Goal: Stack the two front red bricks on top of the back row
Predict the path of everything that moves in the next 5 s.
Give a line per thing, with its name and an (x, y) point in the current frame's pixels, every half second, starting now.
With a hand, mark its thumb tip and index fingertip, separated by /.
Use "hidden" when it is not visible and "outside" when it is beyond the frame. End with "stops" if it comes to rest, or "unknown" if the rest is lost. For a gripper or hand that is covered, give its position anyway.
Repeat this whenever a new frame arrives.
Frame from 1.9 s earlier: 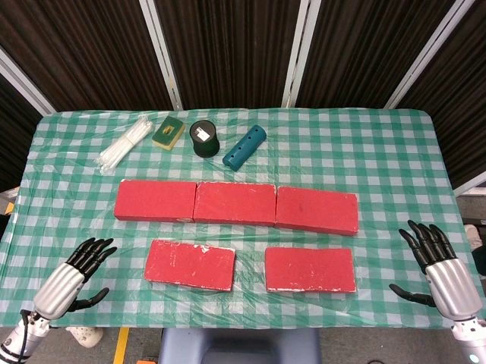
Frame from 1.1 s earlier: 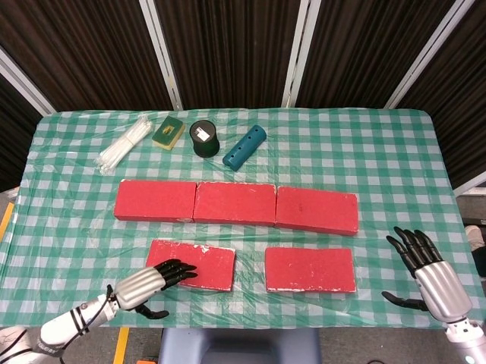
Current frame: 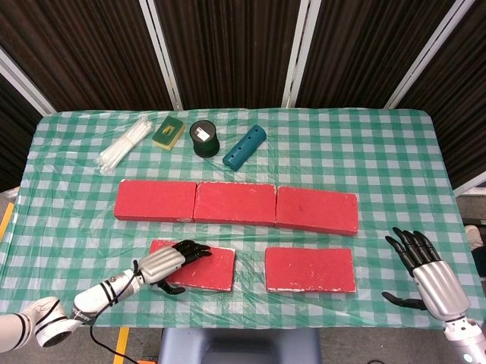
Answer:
red brick with chipped paint: (191, 265) (191, 265) (191, 262) (191, 250) (198, 212) (214, 196) (217, 196) (212, 198) (208, 199) stops
left robot hand: (185, 290)/(212, 253) (184, 286)/(209, 249) (183, 282)/(208, 245) (185, 272)/(208, 231) (192, 234)/(211, 192) (211, 216)/(230, 175) (214, 215)/(232, 174) (208, 216)/(227, 176) (205, 216)/(224, 177) stops

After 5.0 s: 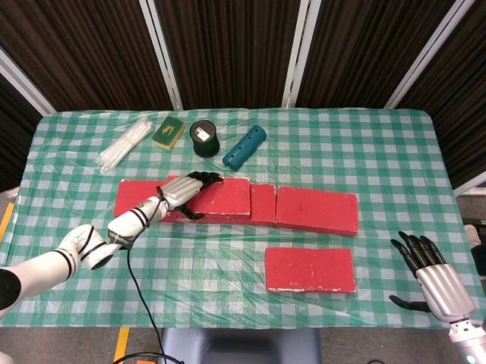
red brick: (310, 270) (310, 270) (310, 270) (310, 270) (310, 270) (310, 268) (313, 260) (314, 231) (315, 192) (307, 194) (299, 198)
left robot hand: (204, 215)/(223, 180) (193, 222)/(212, 185) (151, 253)/(165, 213) (124, 273)/(135, 231) (116, 275)/(124, 232) (117, 275)/(125, 232) (115, 275)/(124, 232) (115, 274)/(123, 231) stops
right robot hand: (390, 297)/(391, 240) (385, 297)/(385, 241) (360, 302)/(354, 246) (332, 298)/(322, 246) (316, 295)/(303, 246) (314, 291)/(303, 242) (317, 283)/(309, 235) (319, 256)/(312, 207) (318, 214)/(313, 168) (308, 214)/(302, 170) (301, 217)/(294, 175)

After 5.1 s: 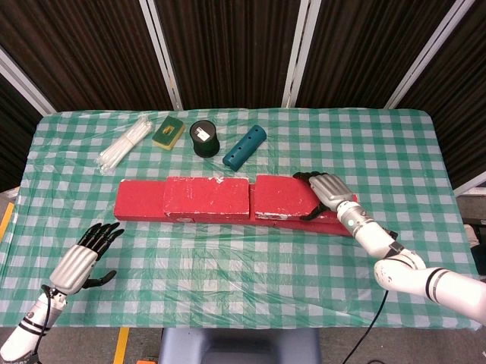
red brick: (298, 199) (295, 200) (293, 202) (292, 202) (294, 203) (295, 203) (295, 203) (294, 203) (292, 204) stops
right robot hand: (300, 218)/(293, 176) (297, 219)/(291, 177) (295, 221)/(289, 174) (294, 221)/(287, 175) (295, 223)/(288, 177) (318, 222)/(311, 176) (356, 226)/(349, 185) (356, 234)/(350, 198) (342, 236)/(335, 199) (349, 238)/(343, 195) (362, 241)/(361, 190)

